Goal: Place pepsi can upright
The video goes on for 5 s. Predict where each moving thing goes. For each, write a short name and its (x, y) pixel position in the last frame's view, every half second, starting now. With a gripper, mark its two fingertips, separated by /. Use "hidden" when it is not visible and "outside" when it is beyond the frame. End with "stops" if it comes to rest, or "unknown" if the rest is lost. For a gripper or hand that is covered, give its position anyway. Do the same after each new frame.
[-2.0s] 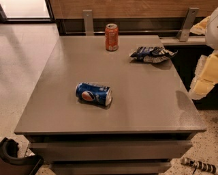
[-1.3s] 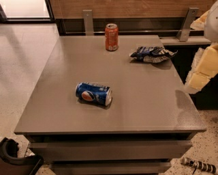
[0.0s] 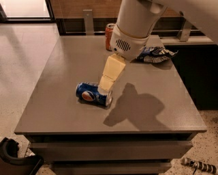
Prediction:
robot gripper with yellow fingers: (103, 92)/(122, 49) (101, 92)/(120, 49) (96, 93)/(113, 51) (88, 96)/(104, 57) (83, 101)/(99, 64) (81, 105)/(97, 69) (82, 107)/(98, 72) (87, 104)/(97, 82) (89, 102)/(96, 86) (88, 103)/(96, 86) (88, 98)/(96, 82)

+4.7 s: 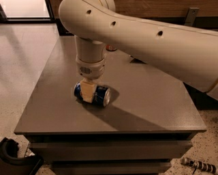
blue pepsi can: (92, 94) (94, 87) (96, 80) (95, 84) (93, 87) (91, 87) (93, 85) (92, 86) (87, 84) (86, 87) (84, 90)
robot gripper with yellow fingers: (87, 103)/(95, 86) (89, 96)/(96, 80) (91, 88)/(97, 75) (88, 90)/(95, 77) (85, 93)/(93, 79) (83, 92)/(92, 79) (86, 91)/(95, 77) (84, 92)/(94, 77) (81, 91)/(90, 76) (79, 93)/(88, 78) (77, 96)/(86, 81)

